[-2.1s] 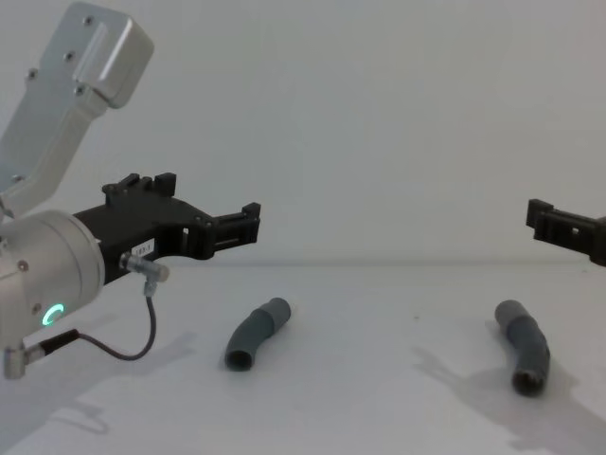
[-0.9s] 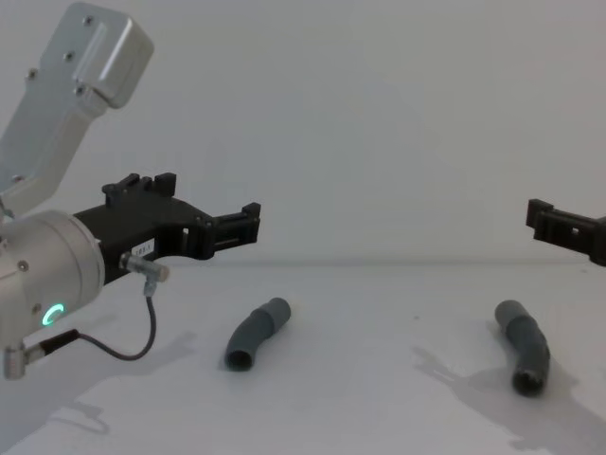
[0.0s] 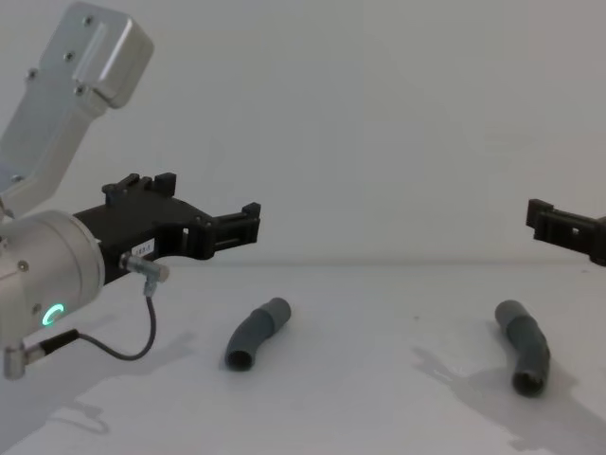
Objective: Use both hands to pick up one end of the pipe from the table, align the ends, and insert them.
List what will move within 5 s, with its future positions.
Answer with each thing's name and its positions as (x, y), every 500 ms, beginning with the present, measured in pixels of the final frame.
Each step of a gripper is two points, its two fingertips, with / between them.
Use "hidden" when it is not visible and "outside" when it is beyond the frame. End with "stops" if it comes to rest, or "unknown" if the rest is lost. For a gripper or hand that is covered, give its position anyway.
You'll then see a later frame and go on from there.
gray hose with white connector: (258, 330) (258, 330) (258, 330) (258, 330) (258, 330) (258, 330) (257, 330) (256, 331) (253, 331) (249, 331) (245, 329)
robot's left gripper: (173, 181)/(253, 212) (178, 176)/(256, 206) (186, 198)/(259, 220) (200, 241)/(267, 260) (212, 263)/(274, 287) (235, 270)/(295, 297) (228, 306)/(289, 333) (216, 316)/(278, 339) (211, 316)/(272, 337) (211, 317)/(268, 336) (213, 318)/(264, 335)

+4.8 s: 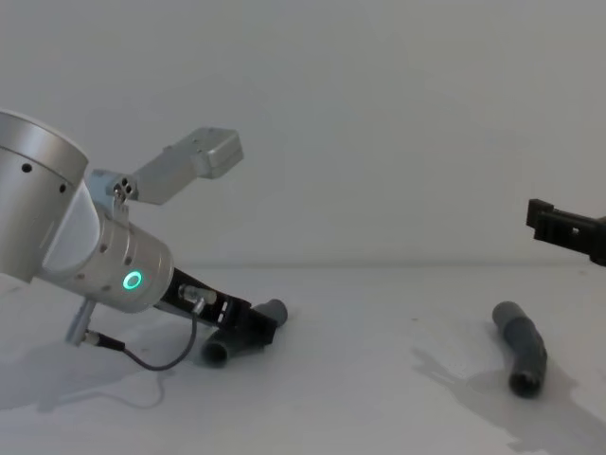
gray hose with white connector: (246, 330) (243, 328) (241, 327) (239, 326) (235, 325) (232, 324) (231, 324) (231, 324) (237, 286) (252, 222) (278, 169)
robot's left gripper: (212, 318)/(266, 336) (214, 319)/(263, 335) (217, 320)/(259, 334) (220, 321)/(256, 333) (223, 322)/(252, 331) (226, 323)/(249, 330) (226, 323)/(248, 330) (226, 323)/(248, 330) (233, 295)/(254, 302) (252, 212)/(273, 220) (282, 161)/(301, 170)

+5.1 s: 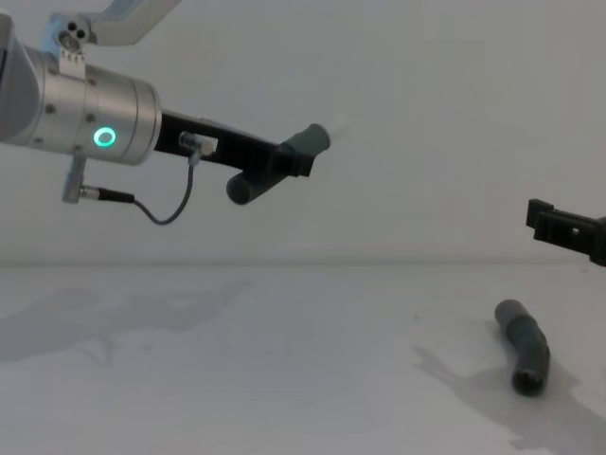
gray hose with white connector: (284, 160) (304, 142) (285, 141) (289, 138) (304, 142) (313, 145) stops
robot's left gripper: (288, 155)/(307, 163) (311, 139)/(326, 150) (294, 134)/(304, 149) (297, 129)/(306, 147) (317, 133)/(324, 154) (323, 135)/(330, 158) stops
robot's right gripper: (530, 208)/outside (530, 208)/outside (530, 209)/outside (530, 209)/outside (531, 215)/outside (526, 250)/outside (520, 247)/(601, 233) (492, 229)/(564, 216) (479, 248)/(546, 236) (478, 276)/(544, 259) (482, 307)/(547, 289)

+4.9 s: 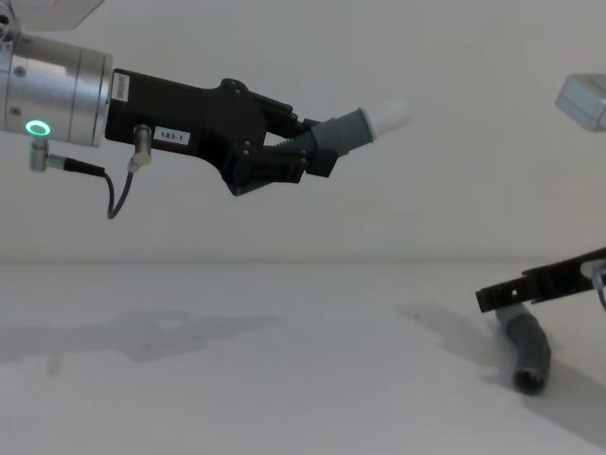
gray corrugated hose: (527, 345) (527, 345) (532, 344) (530, 344) (529, 344) (529, 344) (523, 346) (531, 349) (535, 348) (536, 340) (543, 283)
robot's right gripper: (480, 300)/(546, 283) (492, 330)/(557, 314) (501, 340)/(566, 323) (491, 328)/(553, 309) (479, 329)/(541, 307) (477, 338)/(537, 315) (482, 336)/(527, 318) (495, 330)/(514, 323) (497, 330)/(513, 323) (497, 324)/(513, 317) (503, 270)/(516, 260)

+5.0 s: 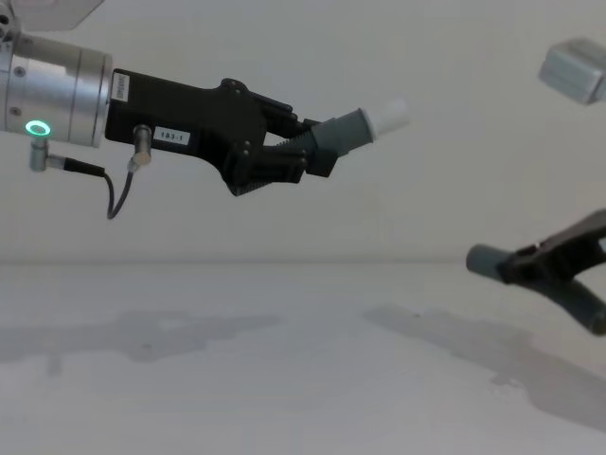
gray corrugated hose: (543, 283) (544, 223) (547, 177) (544, 139) (537, 110) (524, 94) (515, 85) (510, 81) (506, 80) (506, 75) (507, 69)
robot's right gripper: (503, 270)/(516, 260) (501, 218)/(511, 203) (505, 176)/(508, 157) (505, 144)/(501, 124) (499, 119)/(493, 98) (485, 105)/(479, 84) (472, 95)/(466, 75) (468, 94)/(461, 73) (460, 93)/(452, 73) (456, 90)/(448, 70) (458, 82)/(451, 62)

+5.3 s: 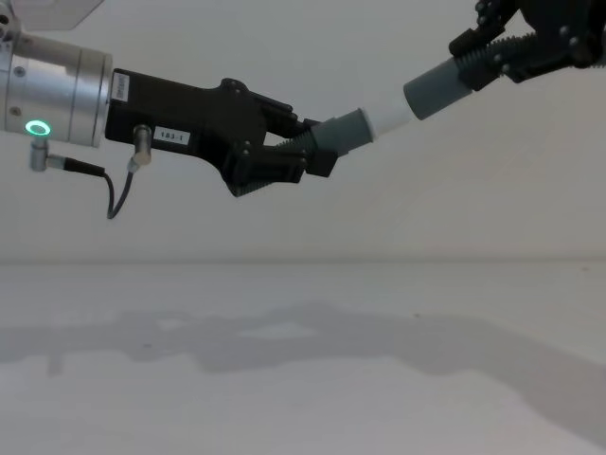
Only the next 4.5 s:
gray corrugated hose: (508, 64) (506, 64) (504, 64) (503, 64) (500, 63) (496, 66) (492, 71) (485, 71) (482, 82) (488, 90)
robot's right gripper: (461, 78)/(454, 58) (460, 76)/(453, 57) (456, 78)/(448, 59) (451, 85)/(444, 66) (453, 74)/(446, 55) (445, 78)/(438, 60) (441, 85)/(434, 67) (432, 74)/(428, 57) (425, 81)/(421, 66) (429, 87)/(429, 84)

